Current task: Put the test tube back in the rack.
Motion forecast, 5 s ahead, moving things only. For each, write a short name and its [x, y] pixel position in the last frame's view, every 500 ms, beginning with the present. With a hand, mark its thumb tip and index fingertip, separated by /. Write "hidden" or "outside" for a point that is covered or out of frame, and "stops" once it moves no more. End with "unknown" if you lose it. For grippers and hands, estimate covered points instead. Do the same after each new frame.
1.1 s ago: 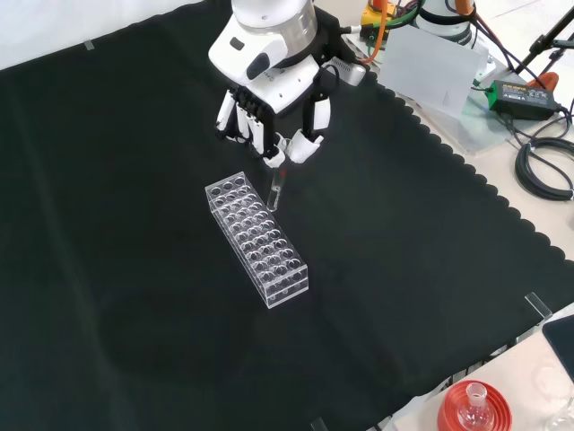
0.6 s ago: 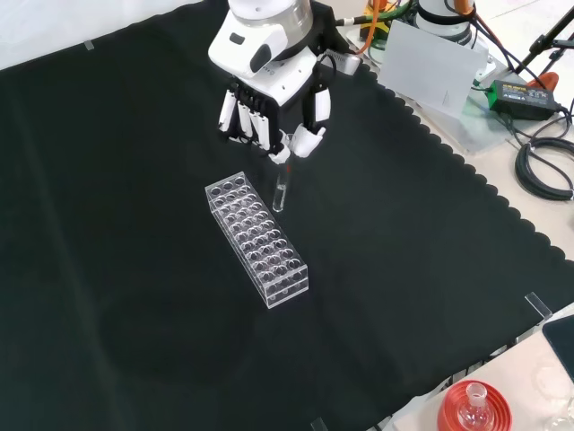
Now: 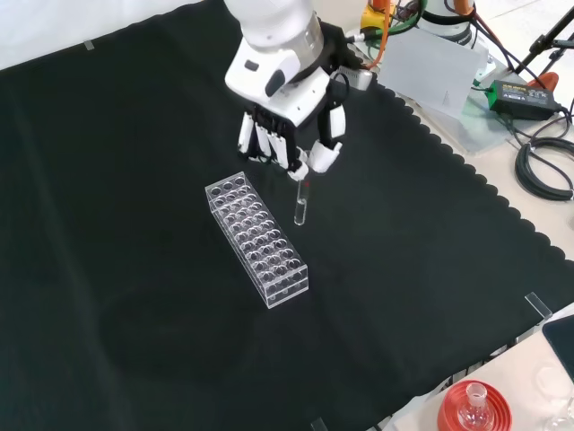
clear glass test tube: [303, 189] [313, 206] [309, 211] [297, 217] [295, 219] [294, 222] [291, 225] [287, 221] [288, 219] [291, 223] [292, 224]
white five-fingered robot hand: [315, 166]/[300, 174] [324, 183]/[309, 192] [319, 189]/[305, 198] [306, 197]/[291, 207] [304, 198]/[289, 208] [303, 202]/[288, 212] [300, 205]/[285, 215] [296, 201]/[281, 211] [297, 199]/[282, 209] [300, 203]/[285, 213] [301, 204]/[285, 214]

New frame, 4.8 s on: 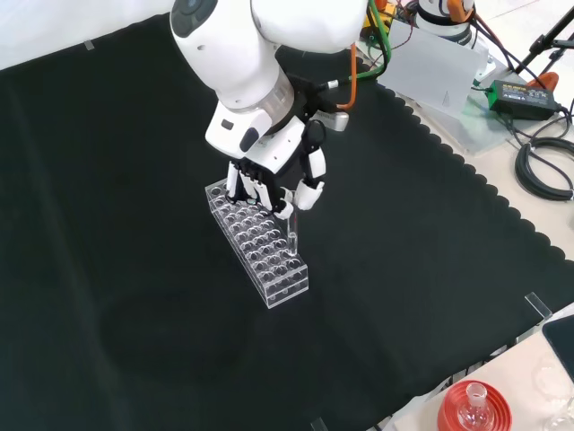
clear glass test tube: [292, 224] [291, 224] [290, 226] [292, 230] [292, 237] [292, 242] [288, 241] [287, 241] [289, 243] [289, 245] [291, 250]
white five-fingered robot hand: [301, 204]/[286, 214] [300, 205]/[285, 214] [300, 206]/[285, 216] [304, 210]/[289, 220] [307, 217]/[292, 227] [307, 222]/[292, 232] [299, 221]/[284, 231] [297, 221]/[281, 230] [300, 223]/[284, 233] [300, 225]/[284, 235] [303, 231]/[287, 240]

